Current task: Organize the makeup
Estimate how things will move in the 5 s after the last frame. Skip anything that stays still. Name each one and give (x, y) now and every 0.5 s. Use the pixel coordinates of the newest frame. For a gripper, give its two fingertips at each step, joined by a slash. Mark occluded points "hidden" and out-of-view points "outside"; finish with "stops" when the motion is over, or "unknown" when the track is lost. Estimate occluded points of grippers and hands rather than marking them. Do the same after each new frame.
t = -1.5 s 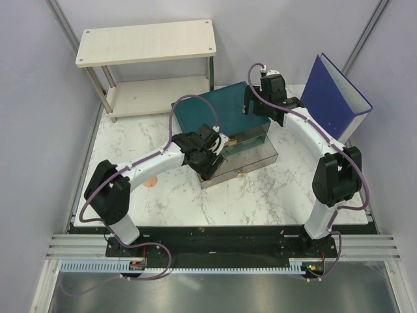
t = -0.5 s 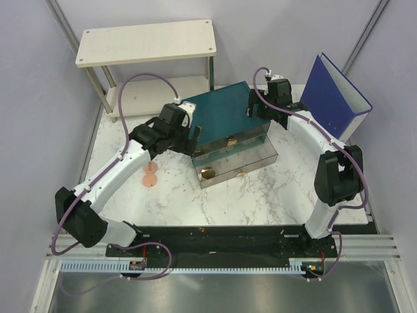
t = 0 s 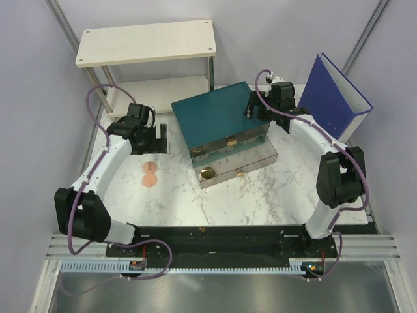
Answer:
teal makeup organizer box: (222, 121) (220, 123) (218, 125) (216, 126) stops
clear drawer with gold handle: (235, 162) (232, 163) (230, 165) (227, 166) (226, 166) stops
round gold-lidded jar: (208, 173) (205, 174) (201, 175) (198, 176) (197, 176) (197, 176) (197, 176) (196, 177) stops
round peach makeup puff: (150, 168) (150, 168) (150, 168) (155, 165) (156, 164) (161, 154) (186, 170) (203, 168) (208, 174) stops
robot's left gripper: (144, 152)/(165, 151) (137, 167)/(157, 161) (142, 171)/(160, 165) (150, 166)/(154, 165) (152, 164)/(152, 164) (154, 154)/(154, 154) (179, 171)/(179, 171) (197, 165)/(198, 165) (182, 163)/(194, 165) (144, 176)/(161, 172) (142, 184)/(157, 179)
robot's right gripper: (244, 113)/(263, 114) (243, 119)/(262, 120) (242, 119)/(261, 120) (239, 121)/(258, 122) (239, 121)/(258, 122) (239, 120)/(258, 122) (239, 121)/(258, 122) (239, 124)/(258, 125) (239, 125)/(257, 126) (241, 124)/(260, 125) (251, 119)/(271, 121)

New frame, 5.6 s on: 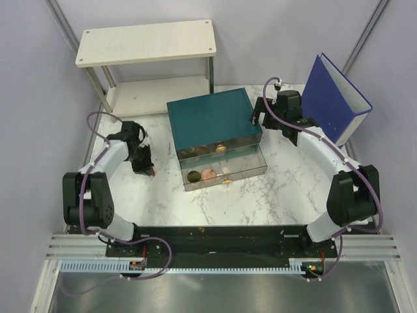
clear drawer with gold handle: (223, 168) (223, 168) (223, 168) (223, 168) (223, 168) (223, 168) (223, 168) (223, 166) (220, 155) (217, 146) (217, 146)
round gold-lidded jar: (194, 177) (194, 177) (194, 177) (194, 177) (194, 177) (194, 177) (194, 177) (193, 175) (191, 165) (189, 160) (189, 160)
round peach makeup puff: (208, 175) (208, 175) (208, 175) (208, 175) (208, 175) (208, 175) (208, 175) (208, 173) (205, 164) (203, 157) (203, 157)
round peach makeup puff: (150, 171) (189, 153) (211, 158) (215, 169) (215, 170) (215, 170) (215, 170) (215, 168) (213, 161) hidden hidden
robot's left gripper: (154, 174)/(154, 174) (190, 156)/(190, 156) (200, 159)/(212, 164) (192, 153)/(209, 160) (165, 129)/(185, 133) (165, 128)/(185, 129) (167, 127)/(187, 128) (169, 125)/(188, 126) (168, 128)/(187, 128) (167, 128)/(187, 128) (150, 120)/(170, 117)
robot's right gripper: (251, 119)/(271, 121) (251, 119)/(271, 122) (253, 119)/(273, 122) (254, 119)/(273, 122) (258, 122)/(278, 123) (255, 175)/(275, 173) (261, 181)/(261, 181) (255, 172)/(255, 172) (249, 160)/(249, 160) (243, 152)/(243, 152) (272, 140)/(278, 144)

